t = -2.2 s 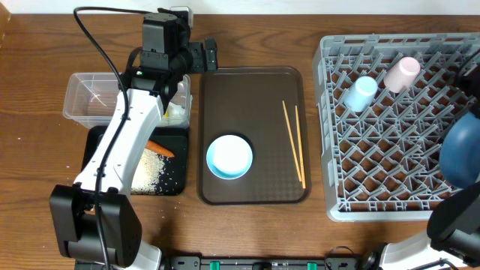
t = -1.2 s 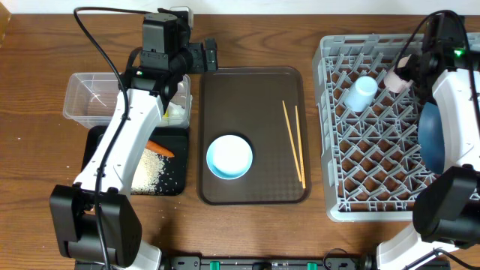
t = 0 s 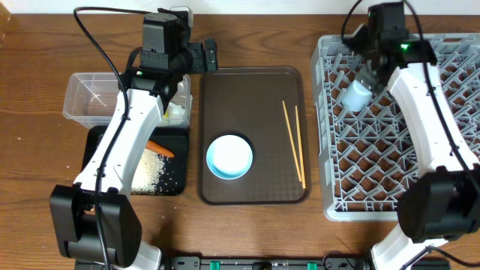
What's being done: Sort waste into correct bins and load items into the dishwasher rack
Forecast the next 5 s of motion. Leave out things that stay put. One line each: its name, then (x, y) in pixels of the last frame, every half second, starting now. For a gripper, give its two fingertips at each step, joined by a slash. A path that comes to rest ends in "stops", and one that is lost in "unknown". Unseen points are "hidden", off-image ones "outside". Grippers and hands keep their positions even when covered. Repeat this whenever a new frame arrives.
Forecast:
large dark blue bowl: hidden (431, 126) (431, 126) (419, 127) (392, 135) (379, 140) stops
robot's left gripper: (179, 46)/(216, 47) (179, 46)/(216, 47) (179, 46)/(216, 47) (179, 46)/(216, 47) (179, 46)/(216, 47) (180, 46)/(214, 47) (178, 53)/(212, 54) (176, 53)/(210, 54) (172, 52)/(207, 52) stops
robot's right gripper: (376, 75)/(408, 45) (408, 61)/(458, 56) outside (445, 103)/(445, 103) (417, 97)/(417, 97) (391, 78)/(396, 79) (314, 61)/(327, 53) (258, 92)/(270, 78) (234, 131)/(244, 116) (237, 151)/(245, 135) (243, 145)/(246, 141)

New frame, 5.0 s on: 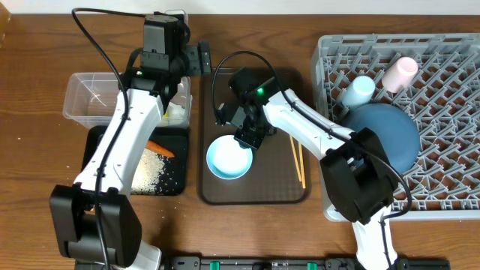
small light blue bowl: (229, 157) (229, 157) (238, 147) (244, 140) (244, 140) (247, 137) (252, 131) (257, 126) (293, 100) (347, 78) (397, 83)
robot's right gripper: (243, 145)/(246, 141) (243, 150)/(248, 140) (247, 143)/(247, 143) (276, 96)/(276, 96) (267, 110)/(276, 96) (244, 140)/(249, 126) (247, 135)/(247, 135) (248, 125)/(248, 125) (290, 89)/(290, 89) (385, 58)/(385, 58) (458, 75)/(458, 75)

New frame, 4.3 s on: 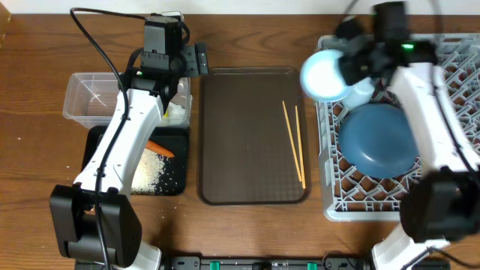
small light blue bowl: (327, 76) (377, 81) (427, 87) (477, 92) hidden hidden hidden hidden hidden hidden hidden
robot's right gripper: (347, 63)/(347, 63) (433, 68)/(433, 68) outside outside outside outside outside outside outside outside (461, 63)/(471, 49)

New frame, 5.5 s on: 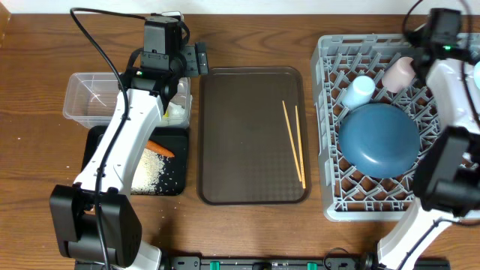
robot's right gripper: (437, 69)/(460, 57) outside outside outside outside outside outside outside outside outside outside

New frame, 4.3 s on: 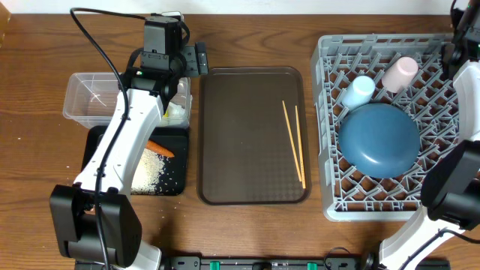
small light blue bowl: hidden hidden hidden (475, 68) (476, 65) (477, 62) (477, 62) (478, 64) (475, 58) (469, 81) (464, 99)
robot's right gripper: (473, 54)/outside outside outside outside outside outside outside outside outside outside outside

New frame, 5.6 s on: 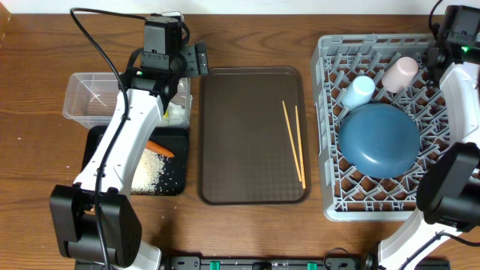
small light blue bowl: hidden (478, 100) (478, 100) (478, 100) (473, 79) (469, 87) (448, 90) (439, 90) (450, 94) (469, 97) hidden
robot's right gripper: (461, 69)/(474, 66) outside outside outside outside outside (455, 73)/(455, 73) (446, 73)/(446, 73) (454, 75)/(454, 75) outside outside

